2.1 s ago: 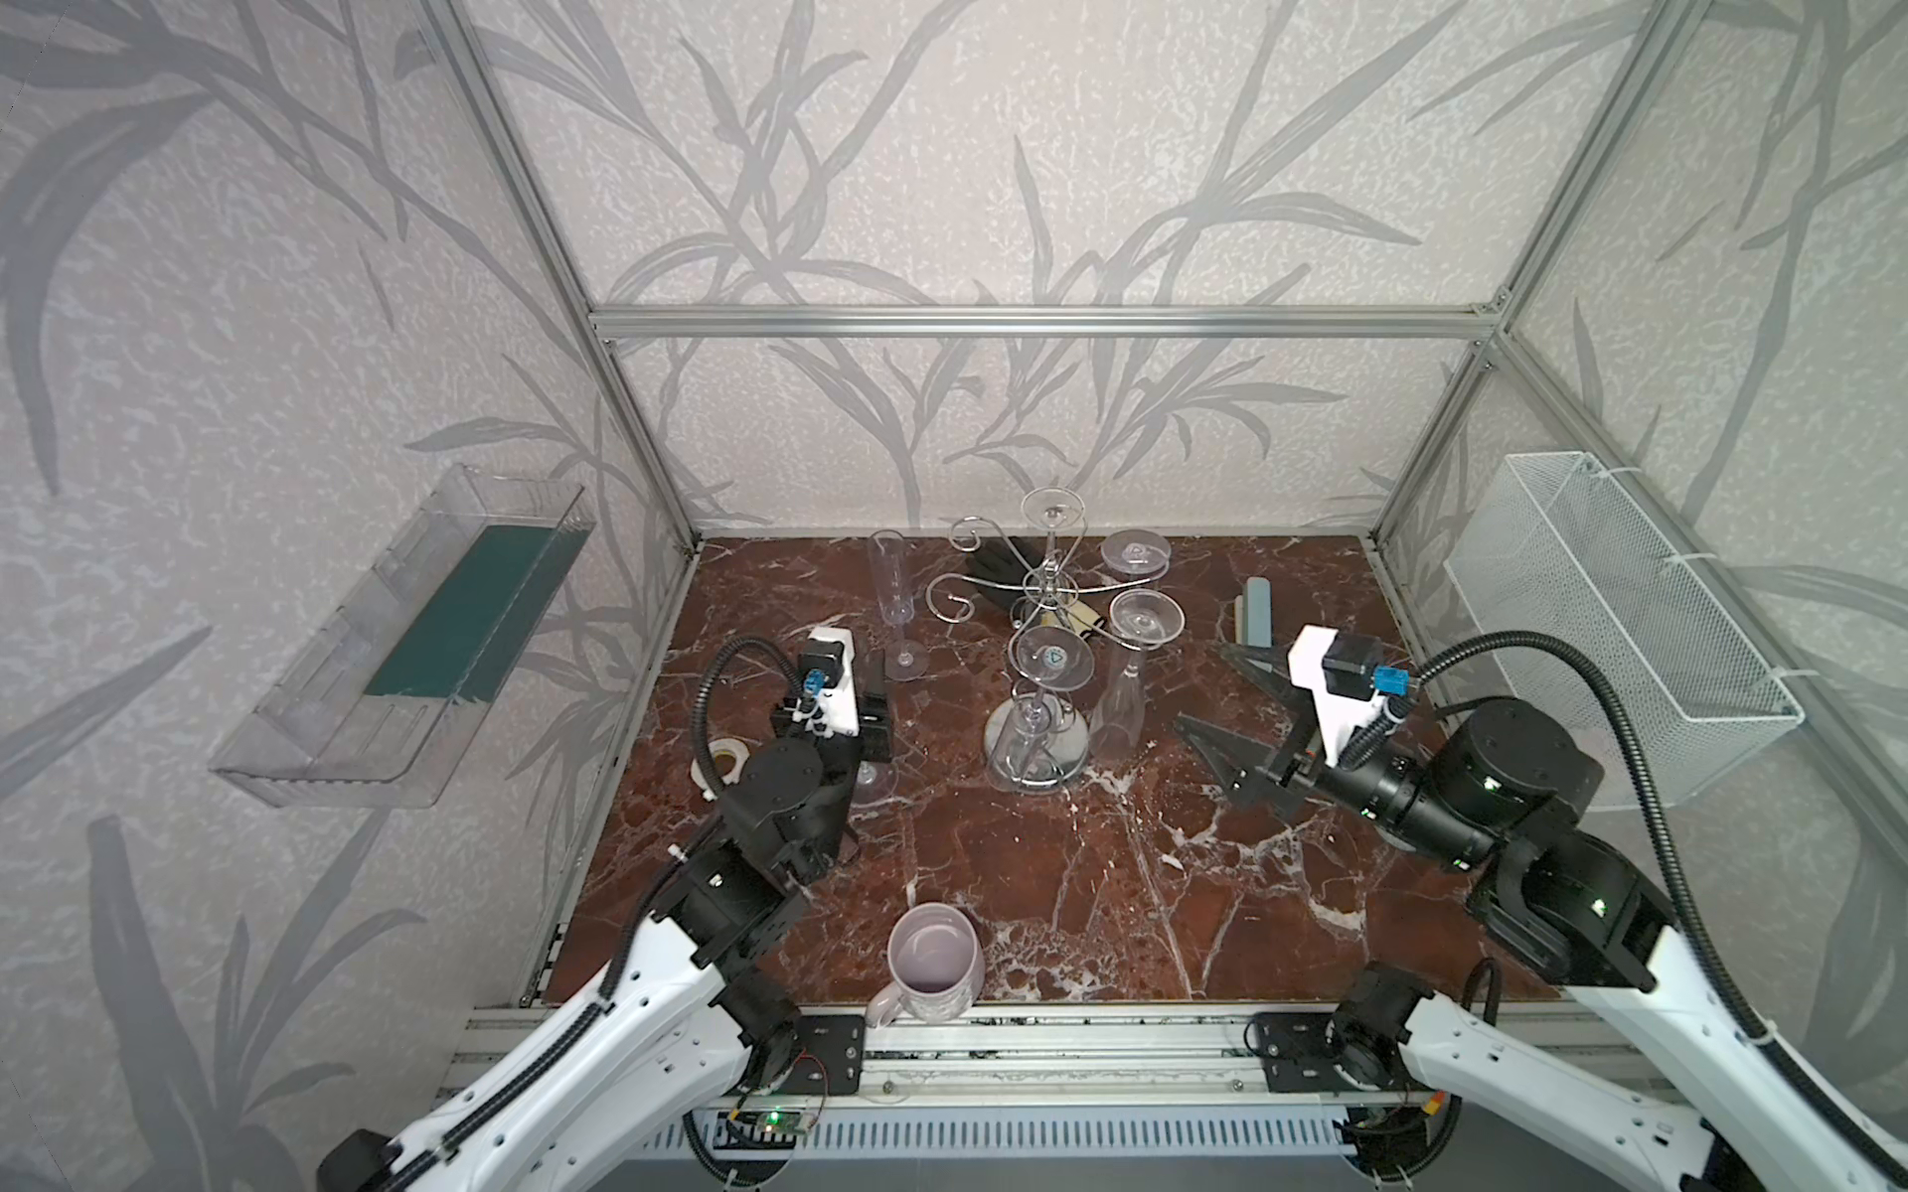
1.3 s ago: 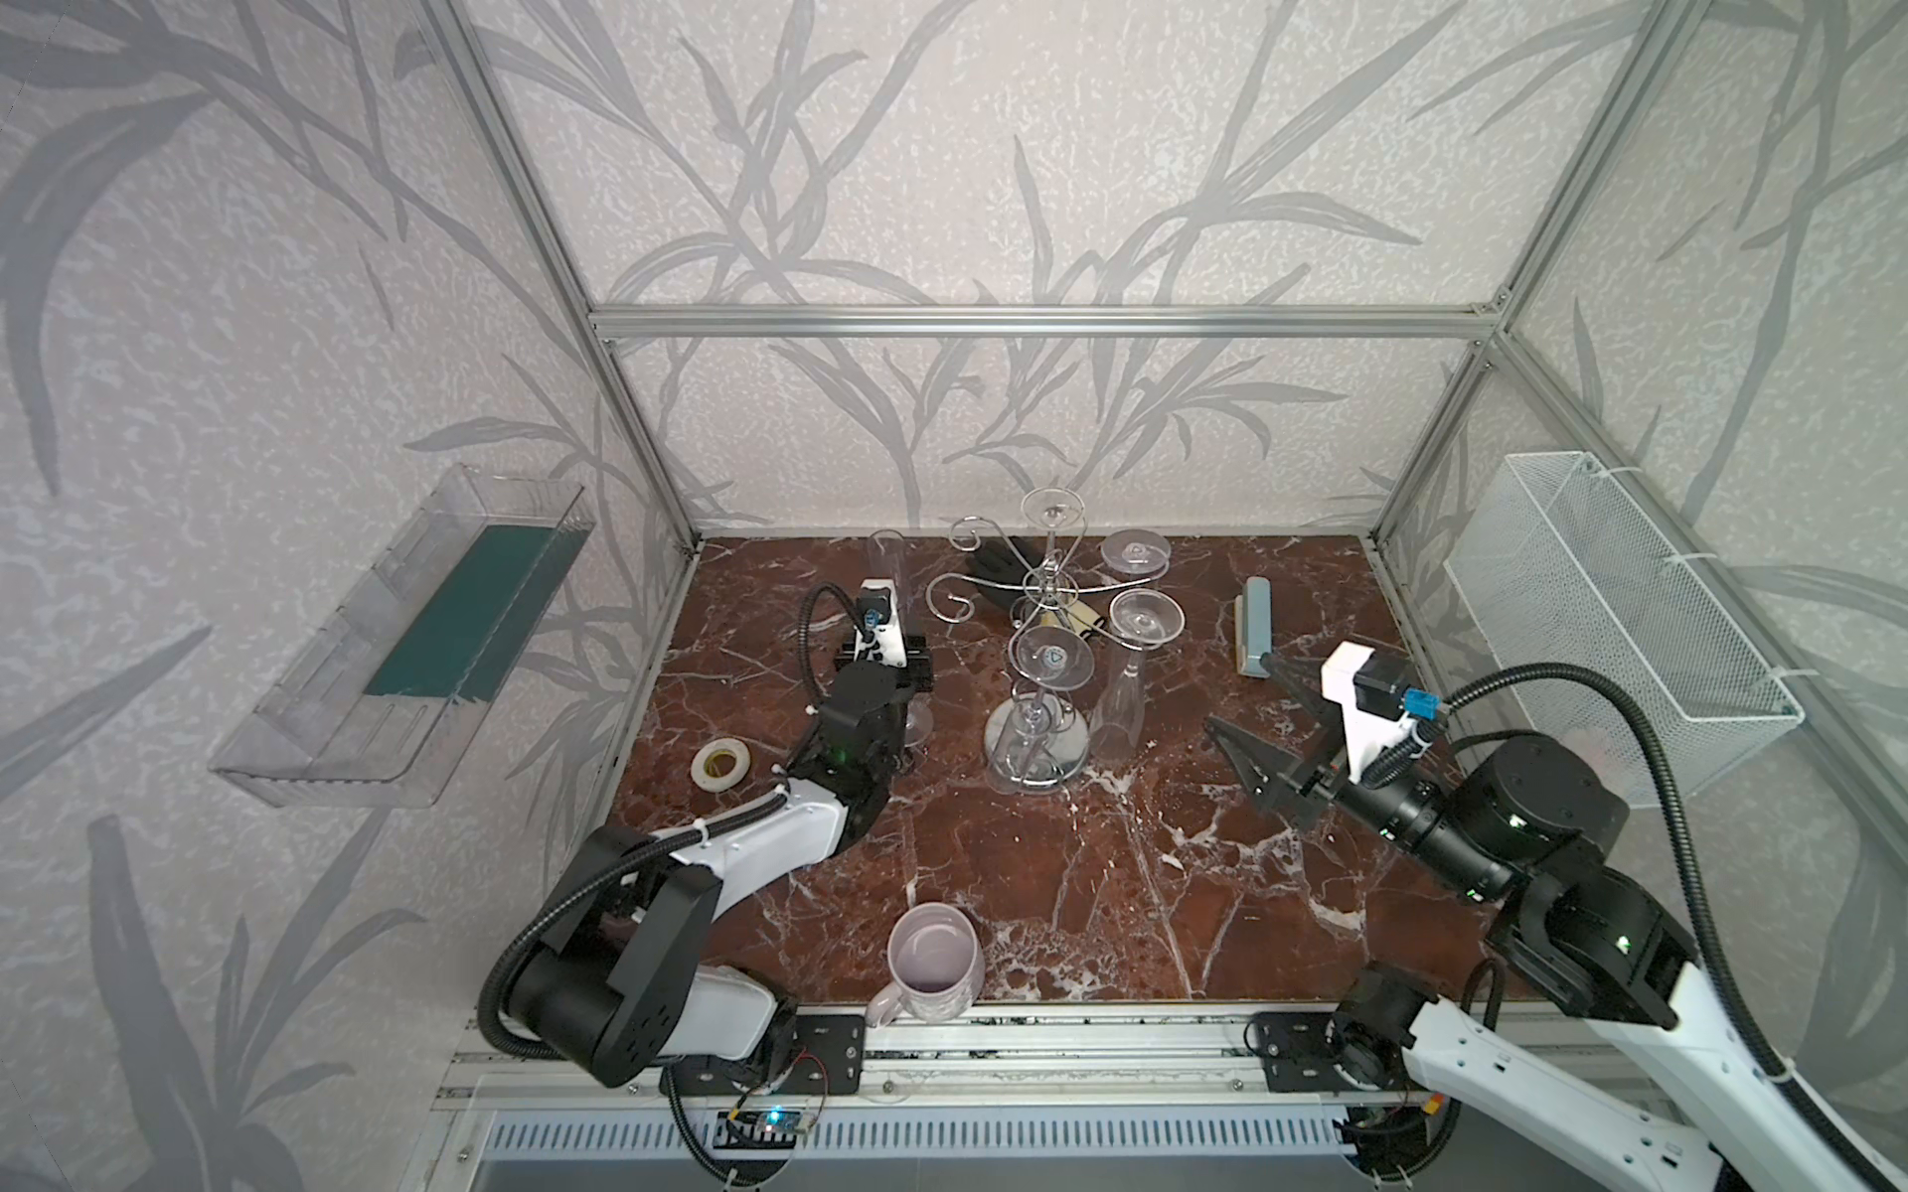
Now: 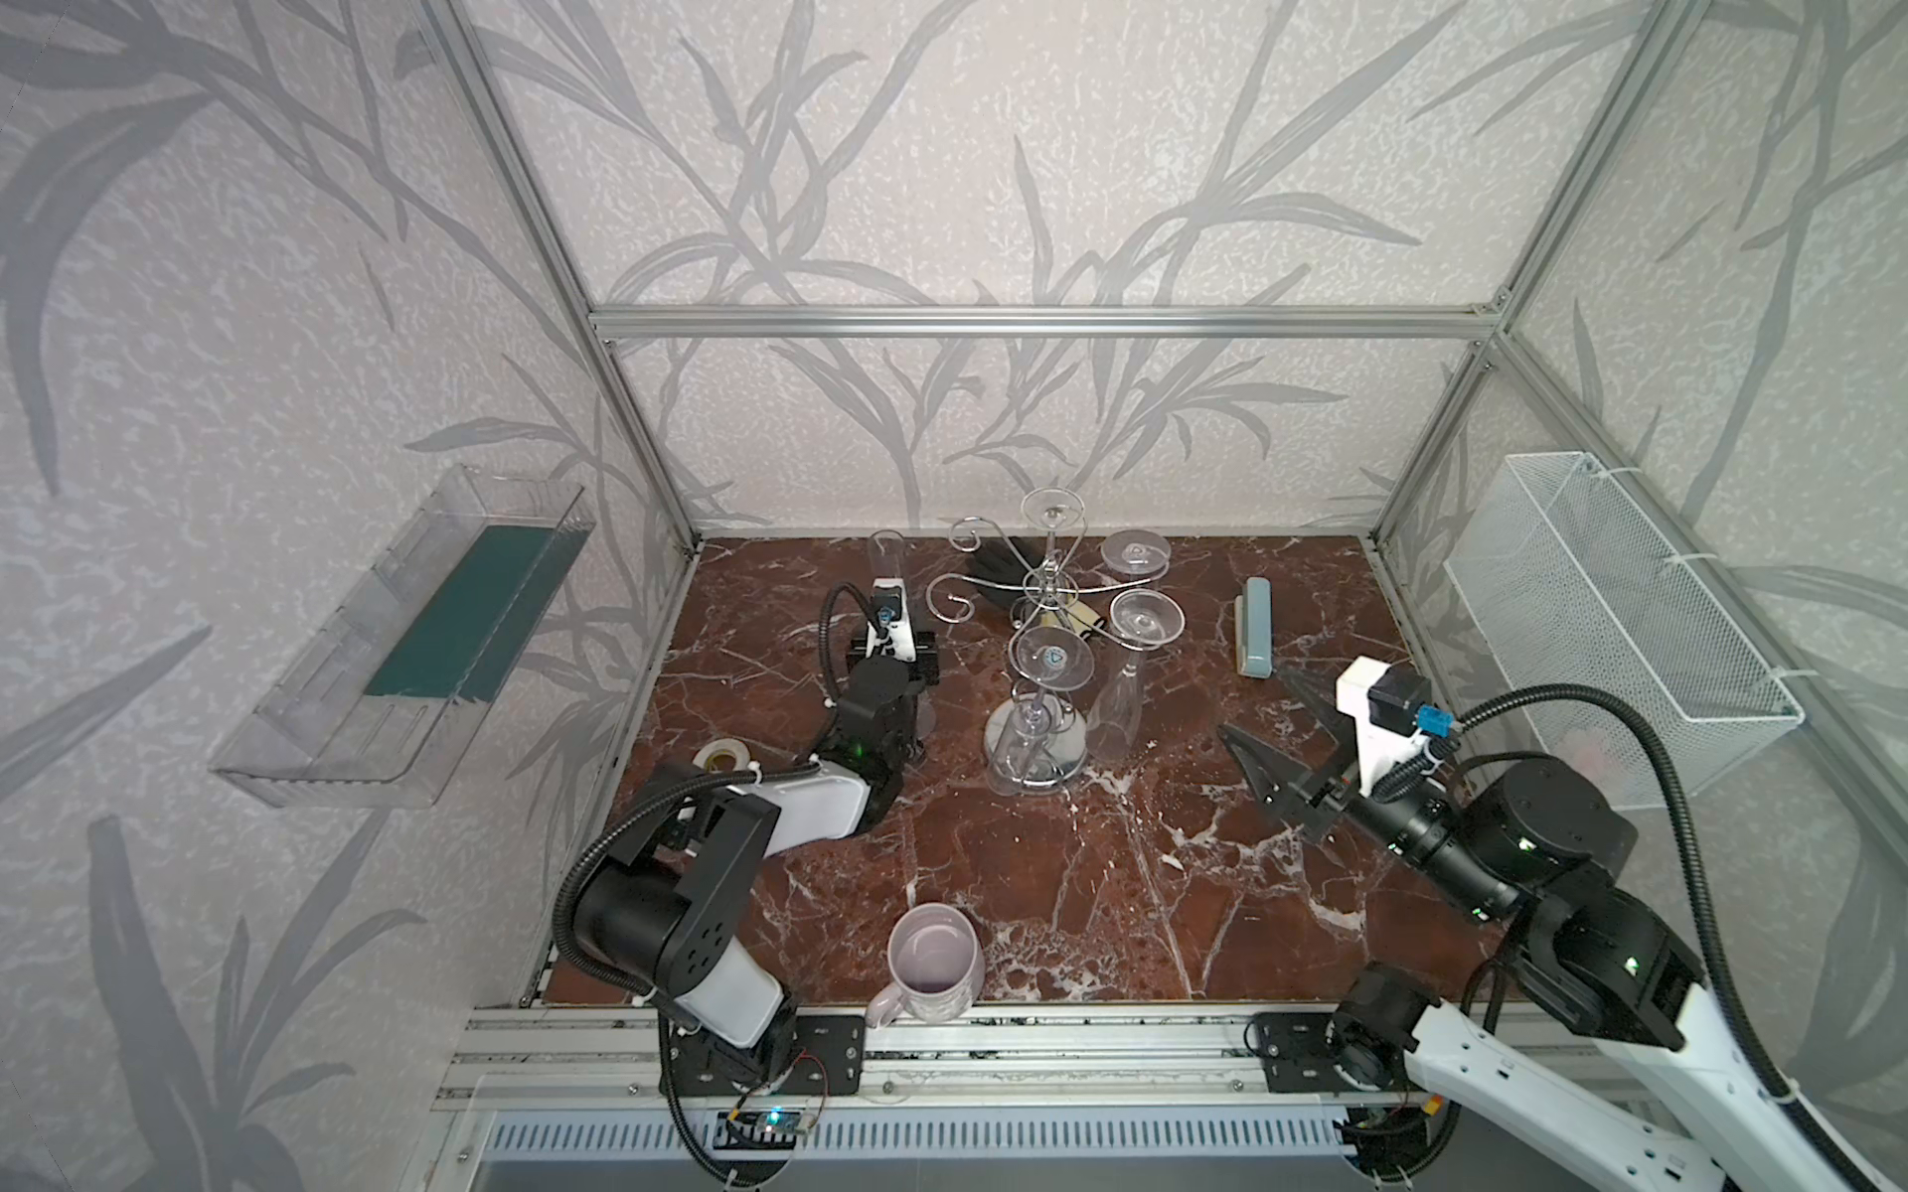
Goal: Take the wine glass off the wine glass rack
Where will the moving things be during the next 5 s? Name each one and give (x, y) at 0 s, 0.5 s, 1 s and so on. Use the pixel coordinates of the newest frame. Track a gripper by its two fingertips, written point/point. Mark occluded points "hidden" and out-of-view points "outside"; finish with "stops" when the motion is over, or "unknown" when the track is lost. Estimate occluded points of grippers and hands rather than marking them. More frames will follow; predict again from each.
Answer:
robot's left gripper: (880, 600)/(918, 600) (865, 611)/(921, 610) (838, 607)/(916, 604) (814, 611)/(897, 607) (777, 641)/(863, 633) (767, 669)/(852, 658) (772, 683)/(855, 671) stops
robot's right gripper: (1218, 724)/(1271, 670) (1220, 724)/(1273, 671) (1219, 725)/(1272, 671) (1214, 705)/(1269, 660) (1195, 680)/(1229, 670) (1120, 683)/(1137, 693) (1092, 665)/(1099, 678) (1075, 662)/(1079, 673) stops

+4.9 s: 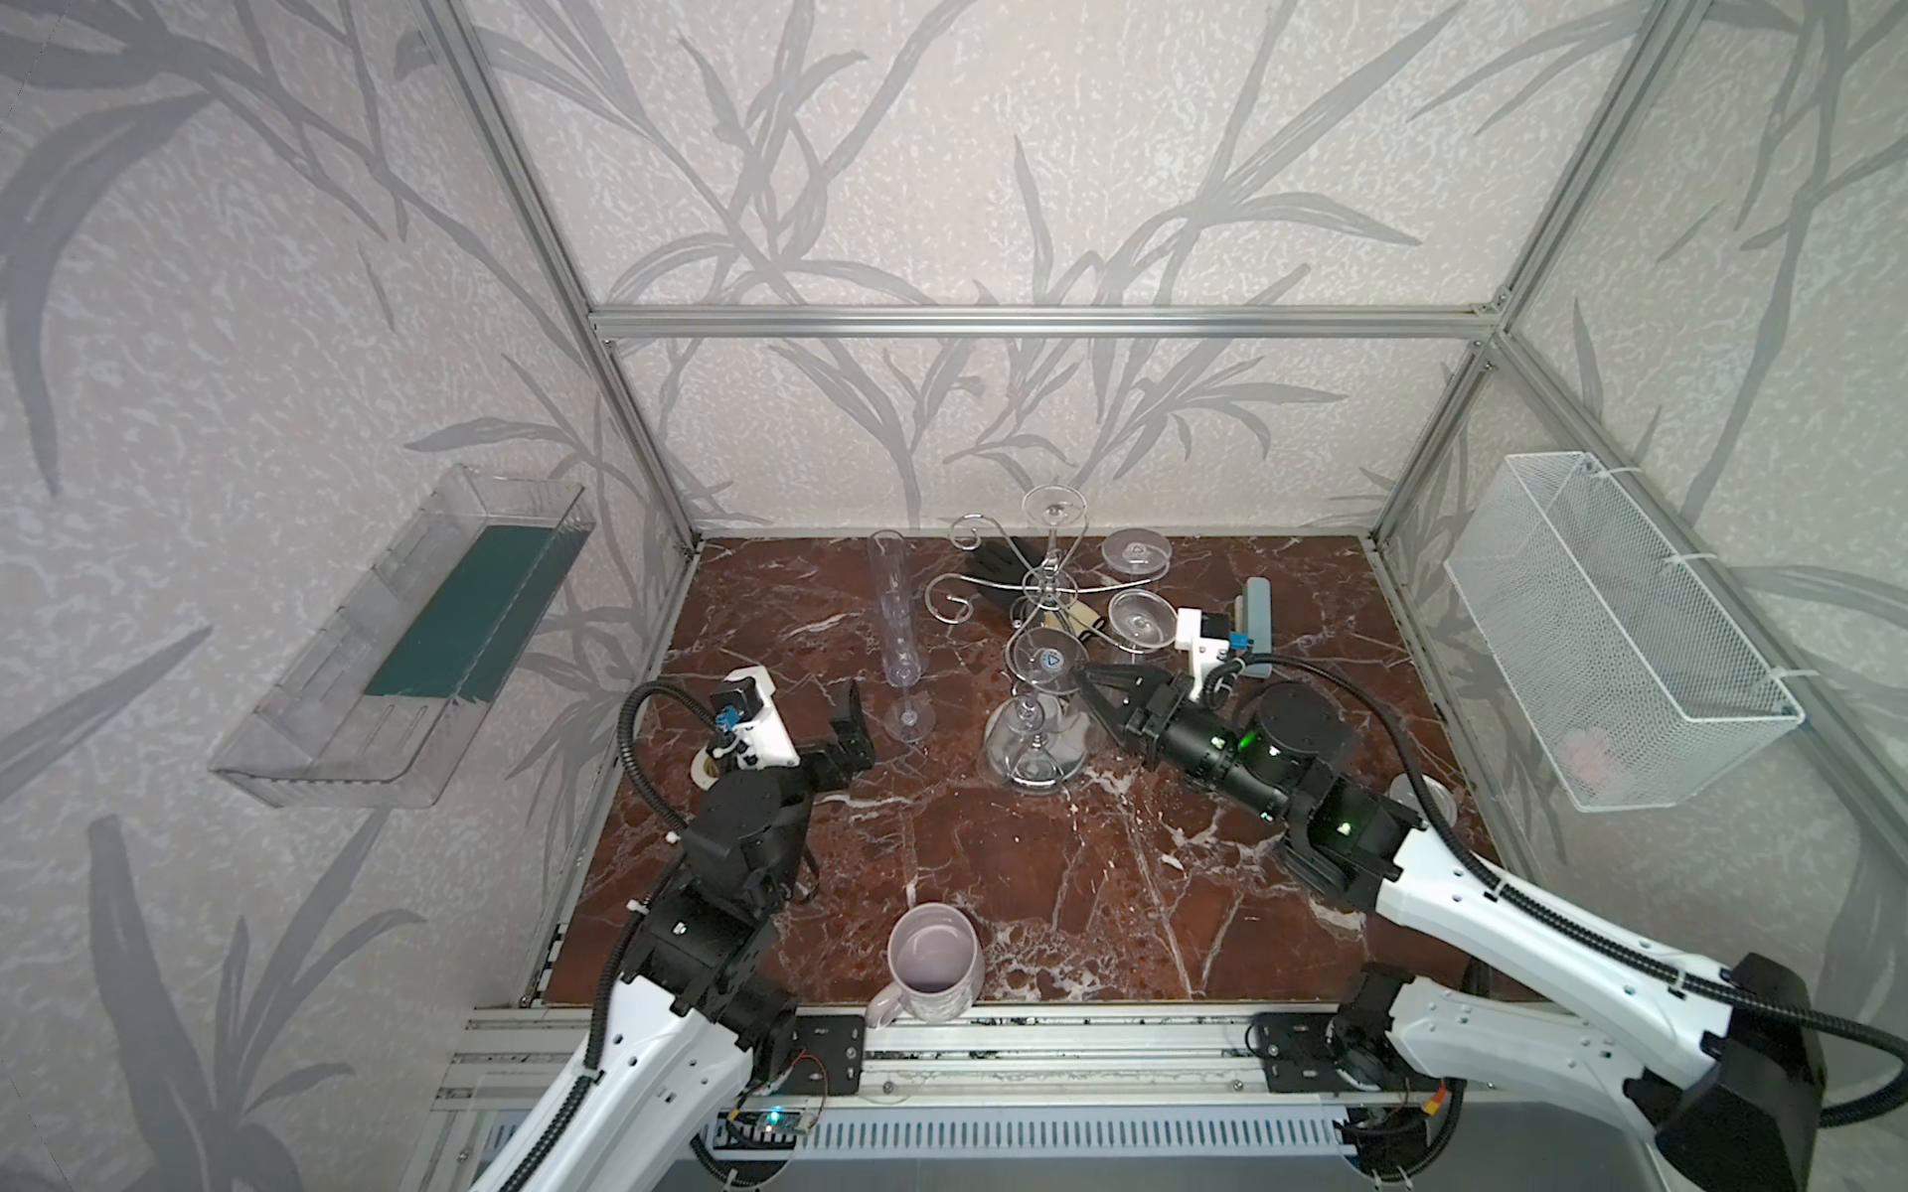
clear straight-sided champagne flute: (1026, 712) (1031, 709) (1041, 707) (1043, 708) (1040, 703) (1031, 697) (1020, 688) (1037, 684) (1080, 695) (1140, 716) (1201, 737)
robot's right gripper: (1072, 669)/(1073, 676) (1068, 667)/(1068, 668) (1074, 665)/(1074, 666) (1088, 663)/(1087, 665) (1084, 658)/(1084, 659) (1077, 649)/(1077, 651) (1066, 635)/(1065, 636) (1084, 624)/(1084, 626) (1105, 638)/(1105, 639) (1155, 695)/(1155, 697) (1207, 742)/(1207, 743)

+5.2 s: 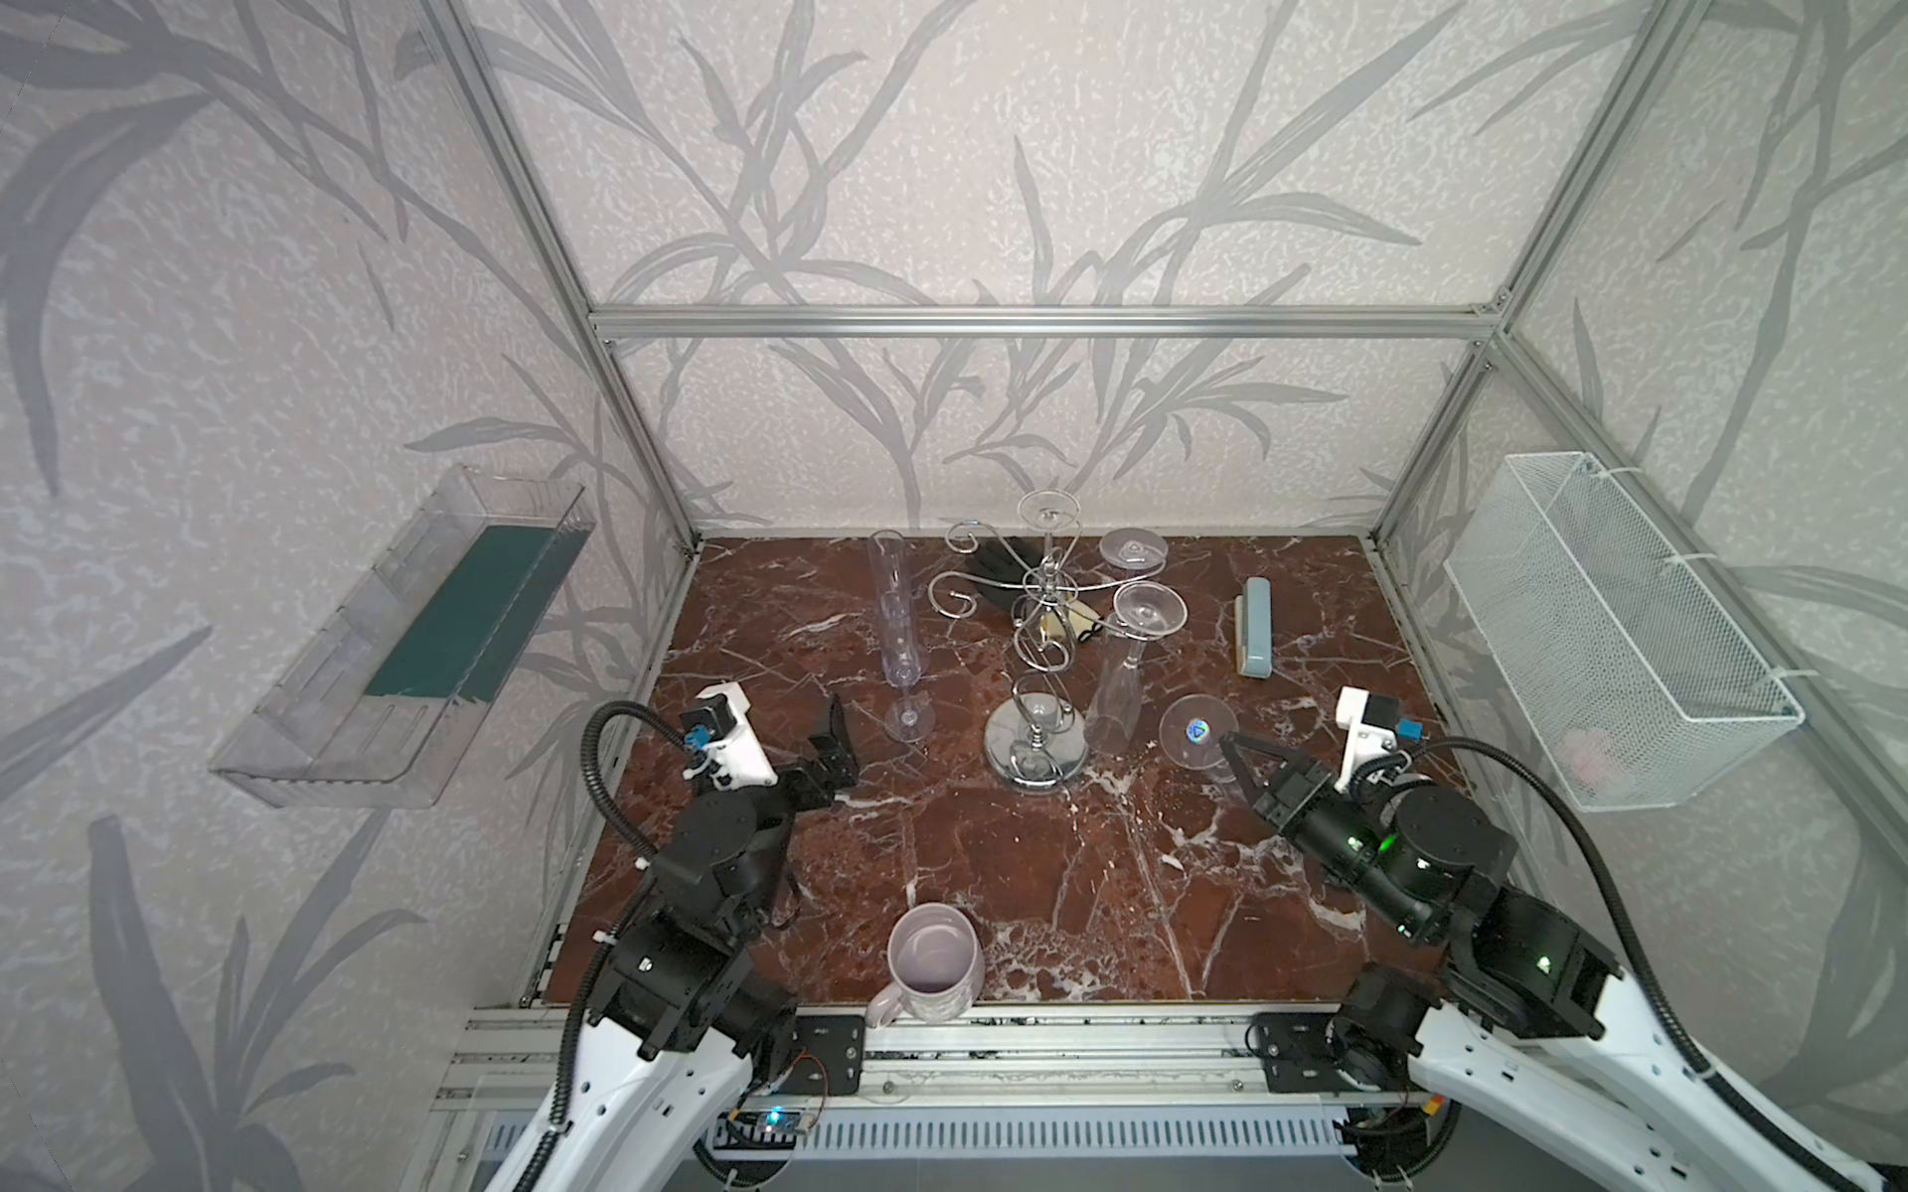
clear straight-sided champagne flute: (1225, 745) (1216, 670) (1207, 596) (1188, 603) (1169, 610) (1169, 620) (1139, 610) (1080, 609) (1099, 640) (1121, 647) (1123, 651)
robot's left gripper: (754, 711)/(836, 696) (776, 640)/(863, 653) (927, 592)/(979, 645) (1076, 655)/(1097, 721) (1155, 701)/(1164, 751) (1176, 737)/(1176, 738) (1165, 720)/(1166, 723) (1089, 683)/(1090, 686) (1079, 691)/(1081, 694) stops
robot's right gripper: (1222, 736)/(1222, 736) (1219, 695)/(1220, 694) (1183, 735)/(1184, 733) (1178, 777)/(1178, 774) (1171, 801)/(1171, 799) (1165, 811)/(1165, 808) (1157, 852)/(1177, 770) (1188, 739)/(1234, 622) (1110, 669)/(1145, 573) (1092, 646)/(1119, 570) (1102, 633)/(1120, 582)

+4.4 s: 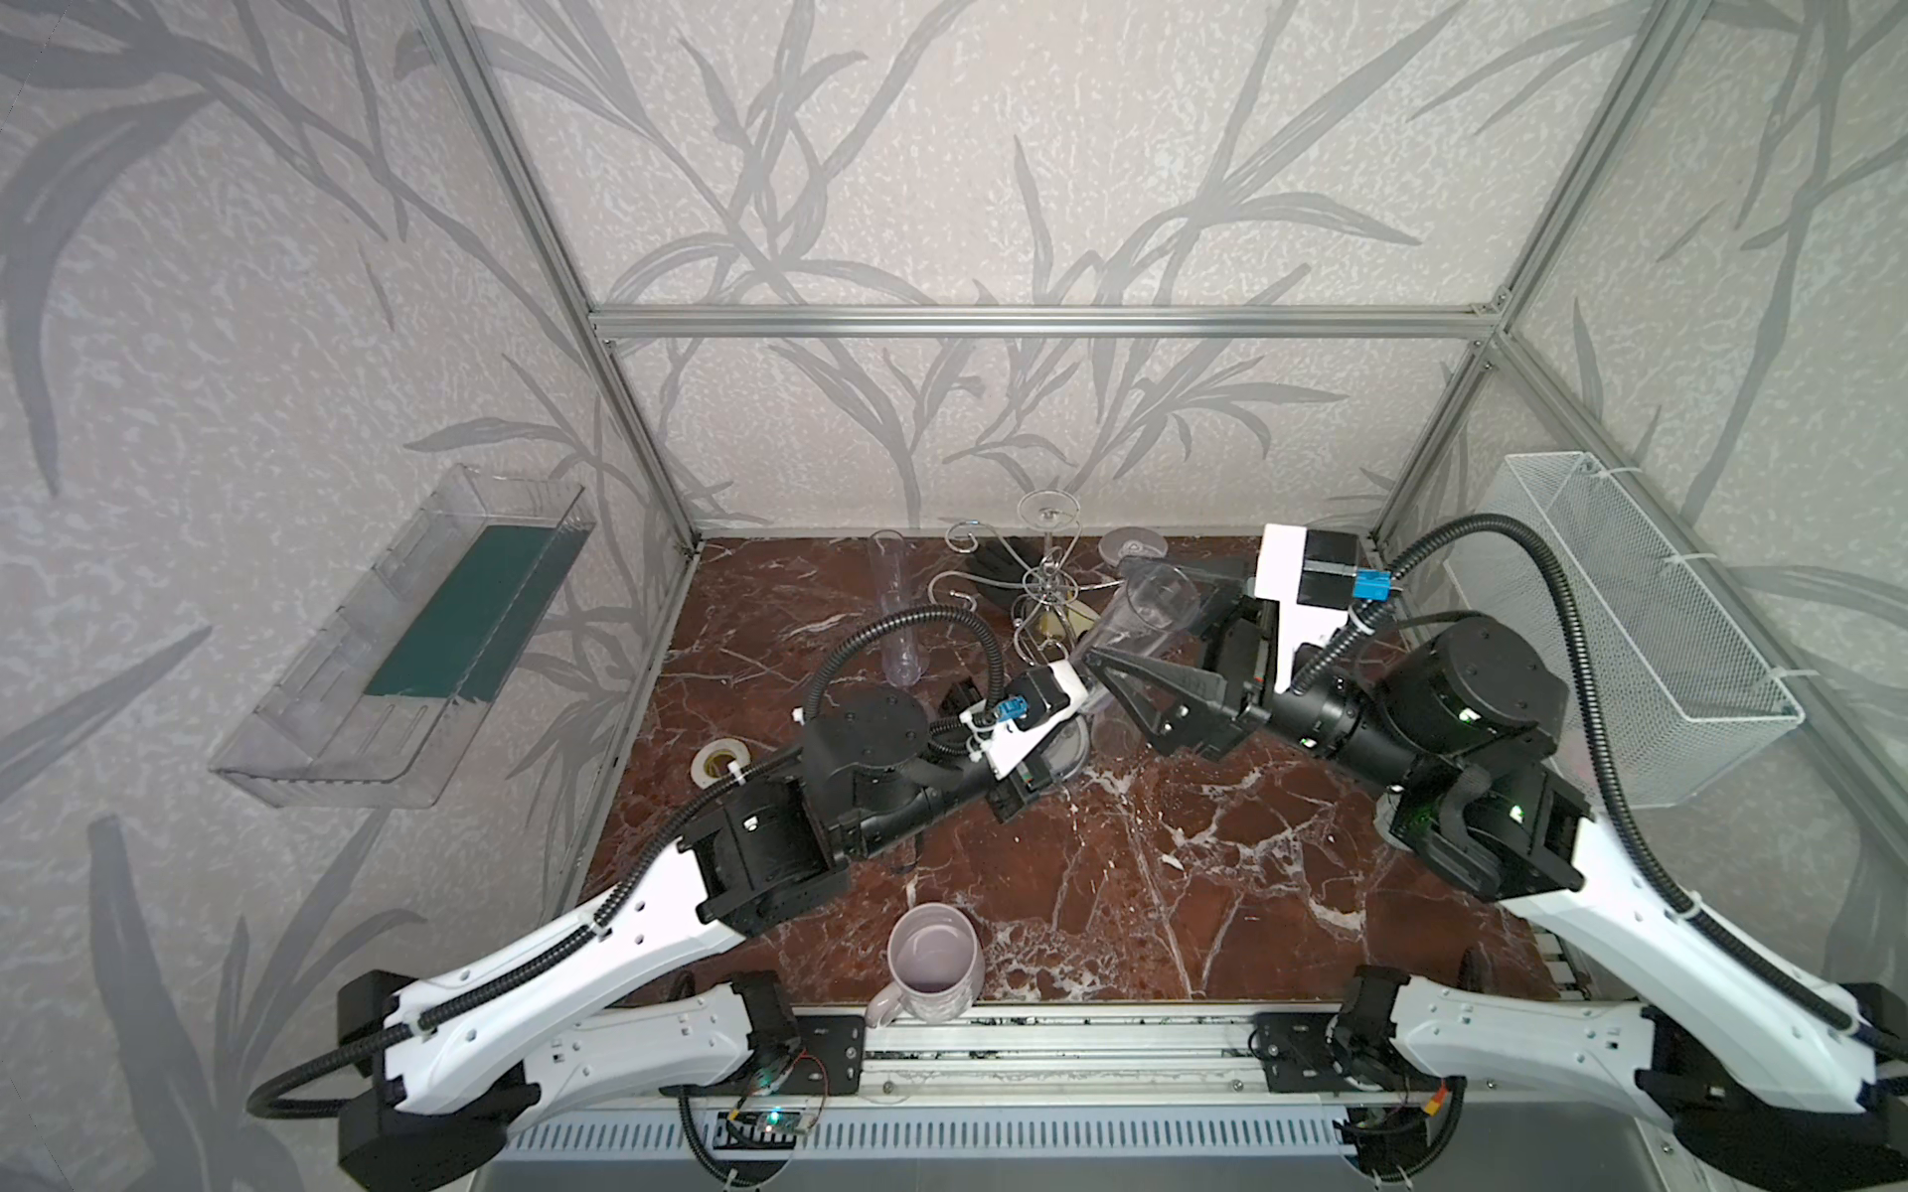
clear straight-sided champagne flute: (1121, 647) (1123, 650) (1156, 680) (1238, 748) (1266, 766) (1241, 710) (1205, 659) (1181, 627) stops
robot's left gripper: (1084, 698)/(1086, 701) (1085, 701)/(1087, 704) (1062, 673)/(1100, 738) (1013, 664)/(1059, 725) (918, 648)/(978, 693) (893, 640)/(960, 678) (897, 631)/(968, 667) (887, 627)/(959, 659) (882, 629)/(955, 658) stops
robot's right gripper: (1093, 649)/(1122, 567) (1101, 631)/(1120, 581) (1110, 653)/(1128, 603) (1233, 727)/(1261, 691) (1236, 719)/(1275, 704) (1223, 658)/(1258, 650) (1198, 595)/(1230, 587) (1165, 575)/(1194, 566) (1157, 574)/(1186, 564) (1145, 586)/(1190, 568) (1153, 587)/(1205, 562)

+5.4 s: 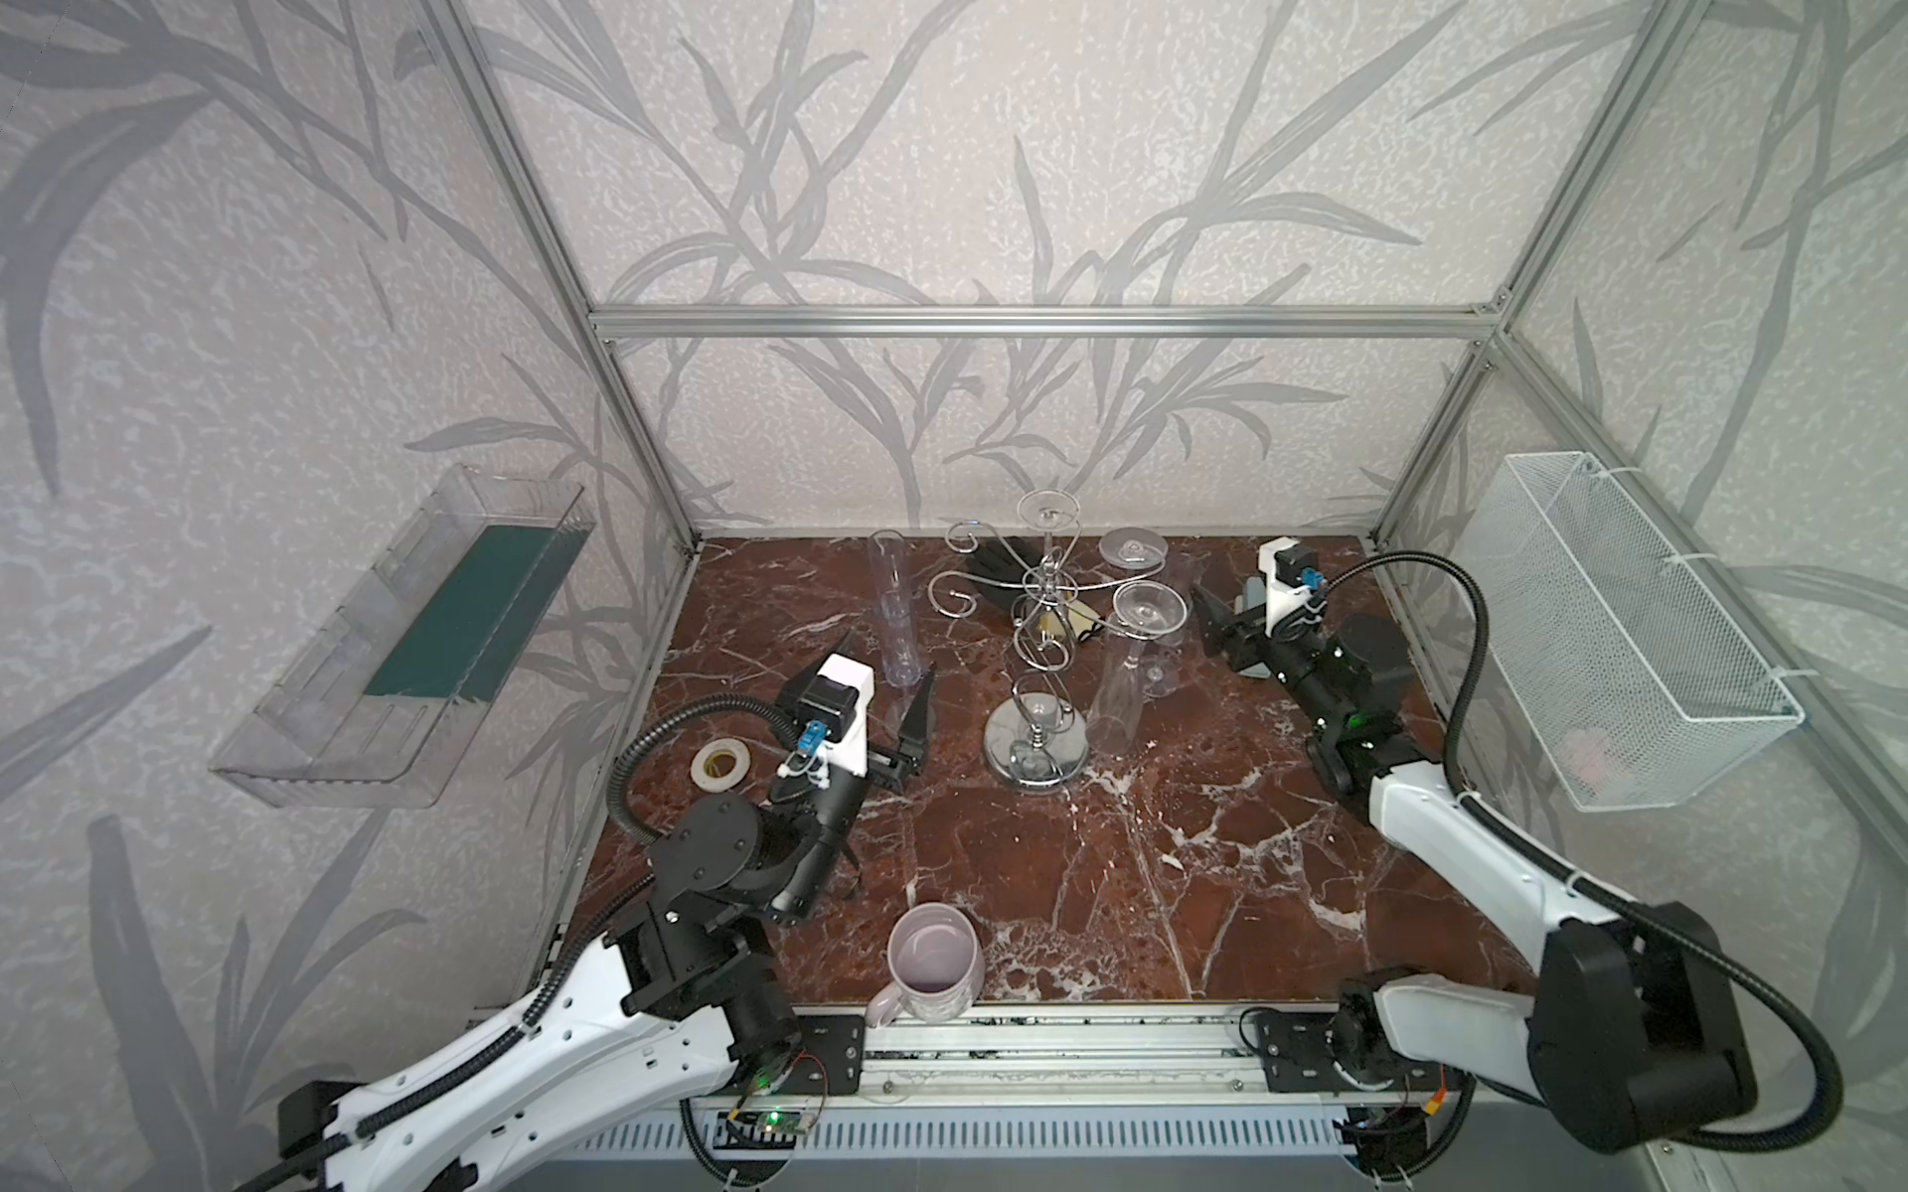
robot's left gripper: (865, 632)/(938, 663) (870, 635)/(943, 667) (867, 636)/(940, 667) (870, 639)/(942, 670) (855, 641)/(928, 672) (852, 645)/(924, 676) (848, 648)/(920, 679) (844, 651)/(915, 681) (844, 652)/(915, 682) stops
robot's right gripper: (1195, 584)/(1253, 560) (1267, 583)/(1308, 580) (1219, 597)/(1228, 611) (1170, 601)/(1173, 616) (1155, 595)/(1156, 604) (1157, 596)/(1158, 601) (1164, 597)/(1164, 599) (1175, 594)/(1175, 596) (1167, 592)/(1166, 595) (1136, 577)/(1135, 579) (1143, 561)/(1143, 563)

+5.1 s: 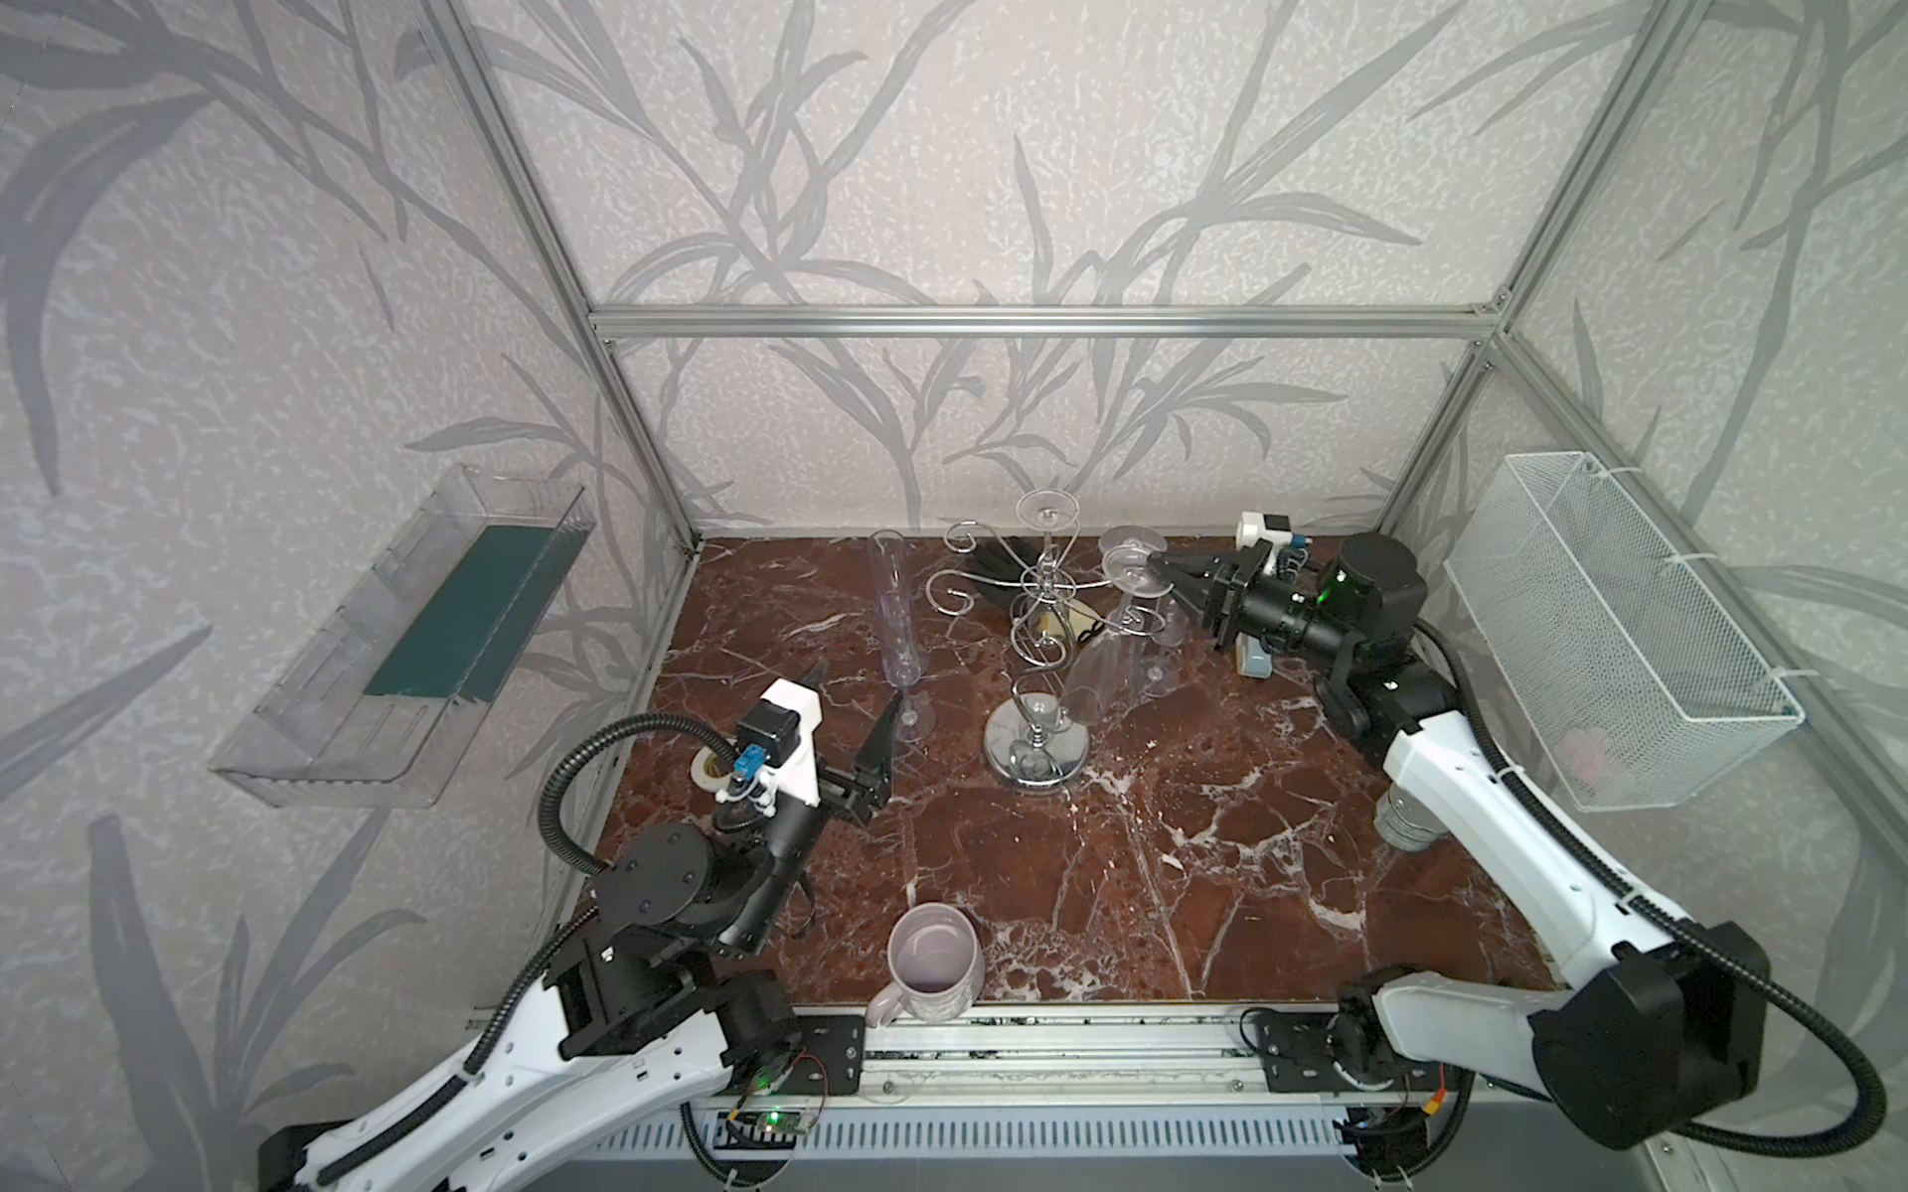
clear tapered champagne flute: (1109, 647) (1127, 665) (1198, 685) (1300, 650) (1291, 620) (1239, 621) (1204, 630) (1144, 655) (1138, 653) (1127, 650) (1088, 638)
robot's left gripper: (835, 663)/(905, 694) (827, 666)/(897, 695) (823, 666)/(894, 694) (824, 663)/(896, 692) (884, 649)/(951, 688) (979, 659)/(1034, 710) (1079, 691)/(1119, 740) (1128, 707)/(1158, 748) (1145, 722)/(1161, 742) (1150, 722)/(1152, 725) (1094, 689)/(1097, 692)
robot's right gripper: (1148, 559)/(1148, 561) (1171, 579)/(1171, 581) (1237, 608)/(1237, 610) (1291, 610)/(1292, 610) (1238, 687)/(1241, 684) (1189, 739)/(1190, 736) (1166, 769)/(1167, 767) (1122, 804)/(1122, 802) (1113, 801)/(1114, 799) (1110, 801)/(1112, 796) (1112, 858)/(1138, 782)

